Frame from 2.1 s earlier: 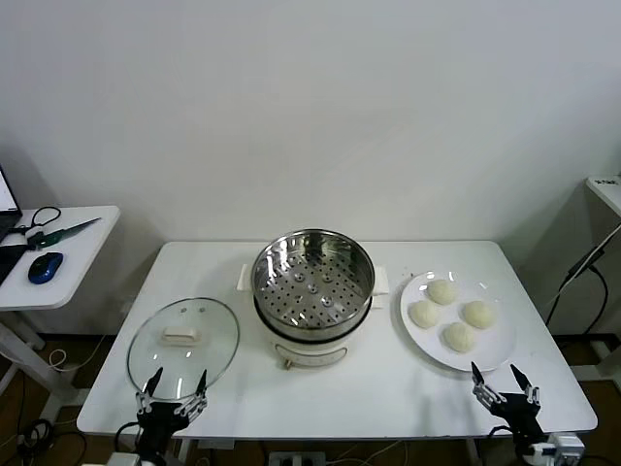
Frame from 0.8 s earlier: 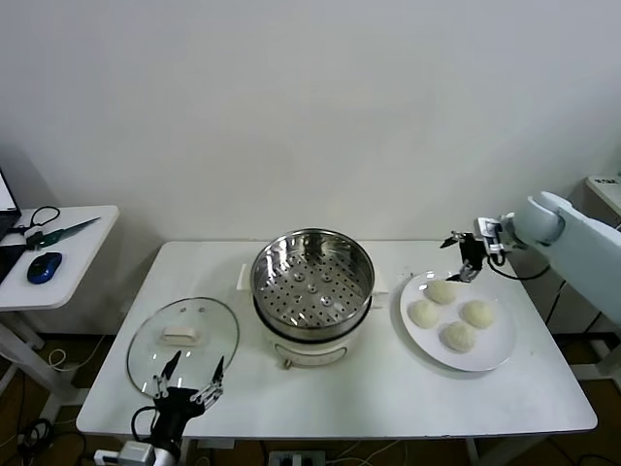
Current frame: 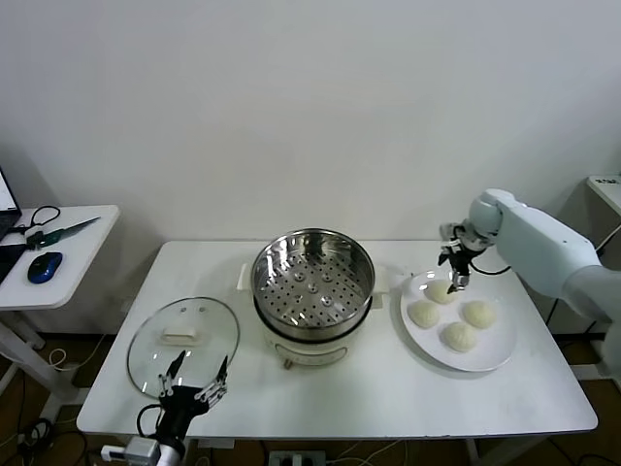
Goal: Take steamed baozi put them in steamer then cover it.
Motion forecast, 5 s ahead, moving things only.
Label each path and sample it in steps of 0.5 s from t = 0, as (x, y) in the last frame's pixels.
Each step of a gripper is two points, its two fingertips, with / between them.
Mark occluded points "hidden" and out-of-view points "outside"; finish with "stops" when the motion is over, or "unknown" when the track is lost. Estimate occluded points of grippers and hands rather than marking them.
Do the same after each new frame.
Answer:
white baozi: (441, 291) (440, 290) (438, 289) (440, 268) (389, 208) (333, 232) (315, 253) (312, 260) stops
robot's left gripper: (185, 350)/(226, 355) (188, 352)/(228, 357) (186, 353)/(227, 358) (185, 353)/(226, 357) (185, 350)/(227, 355) (180, 345)/(222, 350) (177, 347)/(219, 352) (177, 346)/(219, 350) (176, 342)/(218, 347) (177, 338)/(220, 343) (176, 336)/(219, 341)
robot's right gripper: (443, 273)/(451, 301) (443, 277)/(449, 305) (442, 279)/(446, 302) (435, 241)/(443, 263) (352, 189)/(376, 210) (308, 241)/(338, 248) (302, 255)/(330, 258) (302, 259)/(329, 263) (311, 236)/(345, 245) (405, 220)/(431, 247) (436, 272)/(450, 303)

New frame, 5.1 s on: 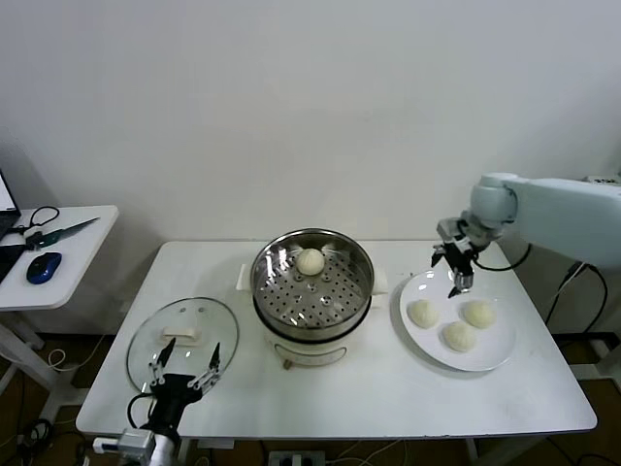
white baozi: (423, 314) (423, 314) (422, 314) (421, 308) (385, 290) (328, 267) (291, 264) (286, 285) stops
robot's right gripper: (435, 278)/(448, 310) (428, 294)/(435, 325) (426, 299)/(431, 328) (425, 296)/(428, 317) (407, 232)/(412, 254) (314, 225)/(319, 251) (291, 263)/(295, 288) (284, 276)/(286, 299) (284, 262)/(288, 294) (349, 237)/(356, 272) (443, 276)/(451, 311)

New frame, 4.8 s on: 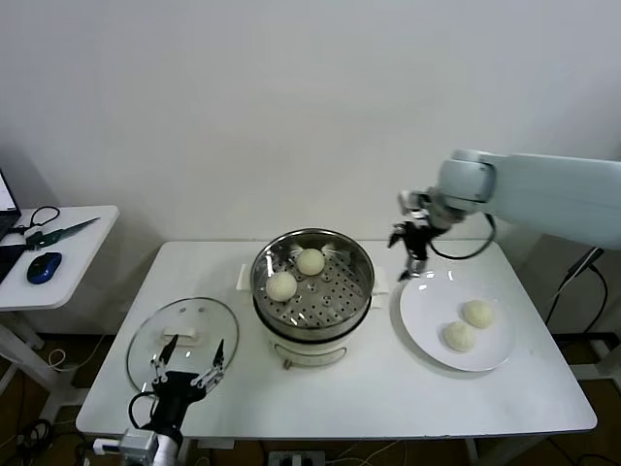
white baozi: (459, 337) (459, 337) (459, 337) (459, 336) (454, 330) (435, 256) (348, 241) (325, 298) (315, 316) stops
robot's left gripper: (178, 334)/(222, 339) (173, 336)/(218, 340) (172, 338)/(217, 342) (173, 338)/(218, 342) (175, 340)/(219, 344) (177, 338)/(222, 343) (176, 333)/(220, 337) (172, 329)/(217, 333) (172, 328)/(218, 333) (172, 329)/(218, 333) (170, 324)/(215, 328)
robot's right gripper: (419, 258)/(427, 293) (458, 298)/(466, 332) (462, 316)/(470, 350) (459, 323)/(466, 353) (452, 313)/(458, 339) (410, 227)/(428, 251) (323, 253)/(355, 265) (309, 304)/(340, 307) (301, 317)/(331, 319) (303, 306)/(342, 311) (374, 236)/(409, 259)

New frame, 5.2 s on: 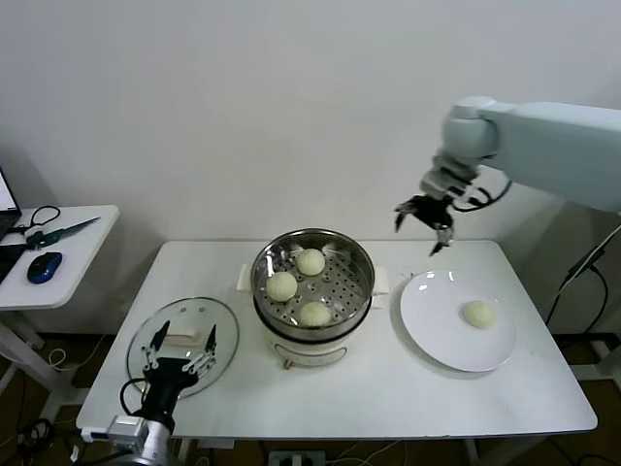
white baozi: (478, 314) (478, 314) (478, 314) (478, 314) (477, 313) (475, 306) (429, 248) (369, 236) (342, 263) (341, 279) (343, 283)
robot's right gripper: (424, 233)/(453, 262) (483, 265)/(500, 297) (487, 288)/(499, 319) (483, 298)/(493, 329) (480, 300)/(488, 328) (476, 296)/(483, 319) (429, 220)/(437, 245) (354, 221)/(363, 248) (342, 257)/(351, 283) (339, 266)/(349, 292) (342, 263)/(355, 294)

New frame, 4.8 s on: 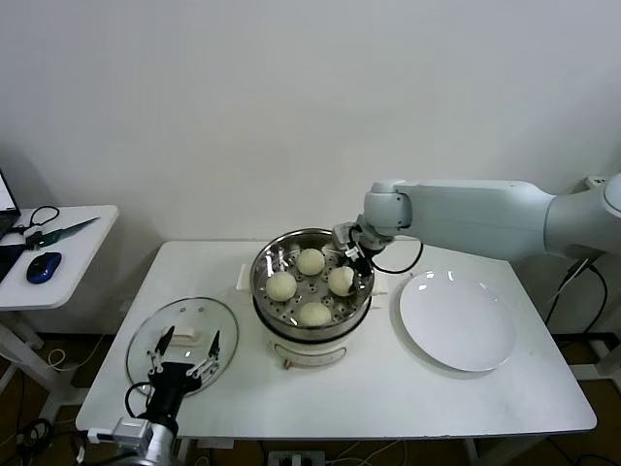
robot's left gripper: (174, 326)/(218, 330) (174, 323)/(218, 327) (169, 320)/(213, 324) (159, 313)/(204, 318) (143, 308)/(189, 316) (122, 319)/(161, 334) (152, 334)/(169, 353) (165, 321)/(175, 341) (170, 309)/(178, 329) (173, 319)/(175, 328) (177, 320)/(177, 322)
robot's right gripper: (343, 267)/(354, 293) (338, 253)/(349, 287) (340, 191)/(333, 226) (426, 170)/(399, 194) (485, 240)/(451, 251) (502, 324)/(465, 328) (497, 348)/(458, 350) (496, 358)/(456, 359) (491, 359)/(450, 360) (484, 354)/(443, 356) (480, 350)/(438, 352)

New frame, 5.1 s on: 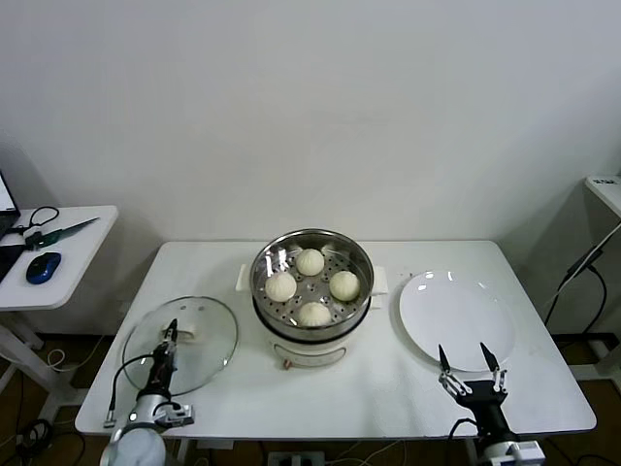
glass lid with white handle: (180, 346) (181, 302) (182, 258) (241, 253) (293, 263) (312, 273) stops
robot's left gripper: (176, 319)/(177, 320) (141, 274)/(143, 276) (148, 225)/(150, 227) (230, 221)/(231, 224) (286, 225)/(287, 228) (306, 241)/(306, 244) (306, 244)/(306, 246) (306, 246)/(307, 249) (307, 246)/(308, 254) (312, 240)/(322, 265) (262, 249)/(289, 274)
robot's right gripper: (480, 350)/(439, 352) (481, 348)/(441, 351) (479, 349)/(439, 351) (483, 348)/(444, 350) (490, 348)/(451, 351) (493, 349)/(454, 351) (493, 352)/(454, 353) (496, 351)/(456, 352) (497, 351)/(457, 351) (495, 358)/(455, 357) (489, 360)/(450, 359)

